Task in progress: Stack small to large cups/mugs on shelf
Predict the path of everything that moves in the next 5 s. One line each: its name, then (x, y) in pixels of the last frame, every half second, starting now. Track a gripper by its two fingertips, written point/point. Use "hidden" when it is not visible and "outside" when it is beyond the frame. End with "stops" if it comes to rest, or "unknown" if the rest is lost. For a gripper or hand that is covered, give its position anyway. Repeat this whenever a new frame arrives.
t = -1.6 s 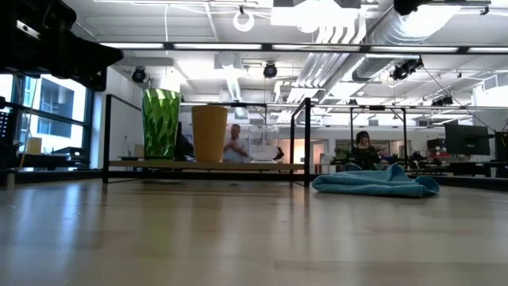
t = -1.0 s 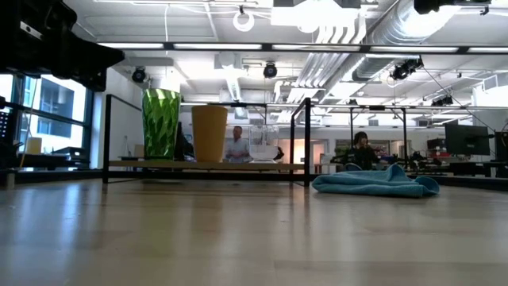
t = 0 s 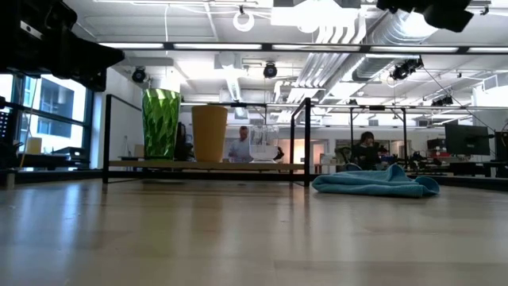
robot's right gripper: outside outside outside outside outside/(327, 3) (272, 50)/(271, 57) (268, 16)/(267, 23) (317, 16)/(315, 22) (340, 22)/(337, 27) outside/(372, 3) outside

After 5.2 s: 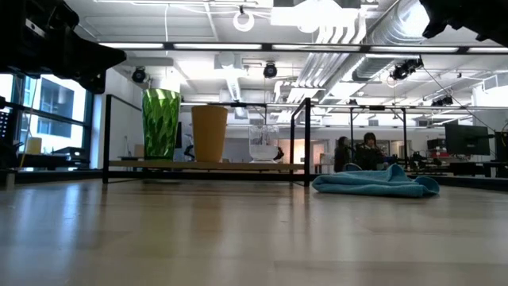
robot's right gripper: outside outside (398, 15)/(397, 19) (403, 22)/(397, 26) (409, 18)/(402, 23) (402, 31)/(396, 36) (397, 70)/(392, 76) (399, 71)/(393, 76) (401, 70)/(395, 75) stops

